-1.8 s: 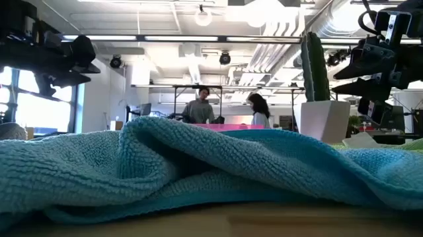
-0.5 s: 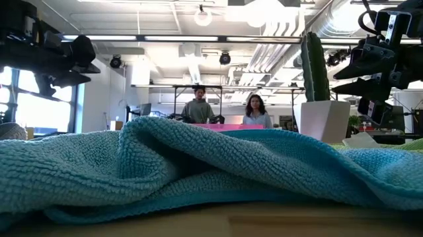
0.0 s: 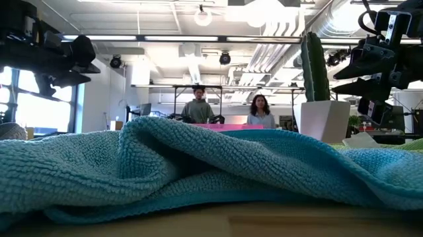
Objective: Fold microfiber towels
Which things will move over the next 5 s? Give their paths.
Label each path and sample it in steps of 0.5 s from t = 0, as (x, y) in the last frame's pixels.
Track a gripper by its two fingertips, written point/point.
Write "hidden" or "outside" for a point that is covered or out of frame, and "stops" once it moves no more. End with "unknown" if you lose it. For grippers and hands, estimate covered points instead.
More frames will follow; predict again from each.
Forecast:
robot's left gripper: (90, 81)/(99, 74) (90, 81)/(99, 74) (90, 81)/(99, 74) (97, 81)/(105, 73) (114, 52)/(112, 39) (112, 21)/(105, 8) (131, 22)/(122, 6) (123, 58)/(107, 40) (69, 110)/(43, 92) outside outside
robot's right gripper: (333, 79)/(332, 89) (333, 79)/(332, 89) (333, 78)/(332, 89) (333, 79)/(332, 89) (333, 78)/(332, 89) (333, 79)/(332, 89) (333, 78)/(332, 89) (332, 79)/(331, 90) (321, 84)/(321, 93) stops

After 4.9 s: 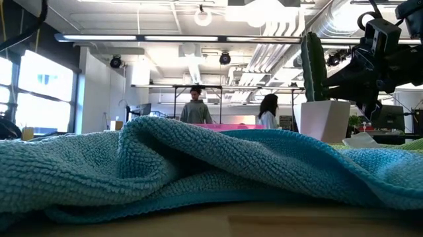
green microfiber towel: (380, 151) (380, 151) (380, 151) (380, 151) (380, 151) (380, 151) (380, 151) (380, 151) (379, 151) (371, 152) (364, 152)
robot's left gripper: outside outside (11, 126)/(11, 126) outside outside (65, 99)/(61, 100) (82, 125)/(83, 128) (59, 151)/(59, 153) (73, 135)/(74, 136) (121, 106)/(121, 106) (129, 57)/(129, 57)
robot's right gripper: (321, 85)/(321, 93) (316, 55)/(314, 63) (312, 16)/(309, 23) (302, 17)/(301, 23) (300, 25)/(299, 30) (296, 28)/(295, 33) (304, 81)/(304, 87) (362, 112)/(360, 121) outside outside outside

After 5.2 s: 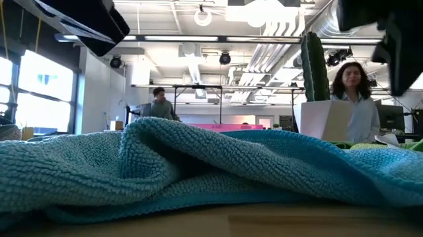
blue microfiber towel: (205, 170) (205, 170) (95, 160) (7, 151) (7, 151) (7, 151) (12, 150) (18, 151) stops
robot's left gripper: (116, 40)/(116, 39) (6, 162)/(4, 162) outside outside (4, 52)/(3, 51) outside outside outside outside (128, 85)/(120, 89) (161, 127)/(152, 130)
robot's right gripper: (403, 88)/(397, 94) outside outside outside outside (367, 108)/(364, 109) (355, 105)/(353, 106) (348, 101)/(345, 103) (320, 93)/(317, 95) (307, 101)/(305, 100) (312, 132)/(309, 127)

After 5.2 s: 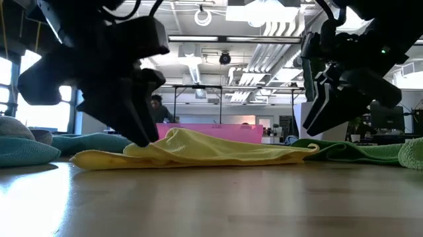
yellow microfiber towel: (192, 153) (191, 152) (191, 152) (190, 146) (188, 141) (185, 143) (184, 143) (192, 136) (213, 97) (206, 68) (202, 53)
robot's left gripper: (154, 143)/(146, 148) (142, 155)/(132, 158) (142, 154)/(142, 154) (169, 119)/(169, 119) (148, 103)/(148, 103) (139, 109)/(139, 109) (136, 112)/(136, 112) (136, 106)/(136, 106) (147, 10)/(147, 10) outside outside
robot's right gripper: (307, 135)/(304, 129) (299, 134)/(296, 128) (296, 133)/(291, 126) (281, 131)/(271, 124) (291, 161)/(281, 148) (305, 168)/(293, 154) (311, 170)/(299, 157) (312, 152)/(311, 151) (300, 56)/(300, 56) outside outside

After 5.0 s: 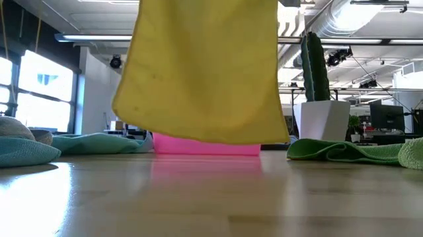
yellow microfiber towel: (202, 53) (202, 56) (221, 69) (215, 85) (210, 100) (222, 137) (213, 142) (209, 149) (196, 154) (185, 157) (188, 159)
robot's left gripper: outside outside outside outside (25, 8)/(24, 8) (109, 79)/(109, 79) (99, 96)/(99, 96) (114, 105)/(114, 105) (115, 117)/(115, 117) (126, 123)/(126, 124) (136, 116)/(134, 122)
robot's right gripper: outside outside (335, 3)/(335, 3) outside (381, 45)/(381, 45) (338, 108)/(338, 108) (313, 120)/(313, 120) (293, 121)/(293, 121) (282, 119)/(279, 116) (282, 120)/(278, 117) (279, 120)/(276, 117)

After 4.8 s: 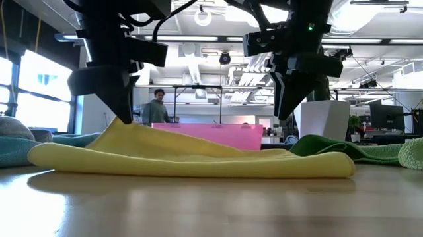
yellow microfiber towel: (185, 157) (192, 162) (192, 162) (197, 163) (201, 164) (202, 165) (203, 165) (204, 165) (193, 163) (178, 159) (171, 150)
robot's left gripper: (129, 123)/(128, 124) (123, 124)/(117, 131) (127, 139)/(118, 143) (112, 165)/(106, 168) (125, 146)/(117, 147) (125, 140)/(118, 139) (122, 139)/(115, 138) (125, 138)/(117, 136) (175, 101)/(167, 95) (245, 78)/(246, 73) (176, 131)/(170, 132)
robot's right gripper: (281, 120)/(277, 117) (275, 125)/(271, 123) (289, 161)/(285, 158) (308, 140)/(305, 139) (340, 139)/(329, 138) (373, 157)/(345, 150) (379, 179)/(346, 166) (370, 176)/(363, 173) (354, 156)/(354, 156) (318, 127)/(318, 127) (265, 96)/(265, 96)

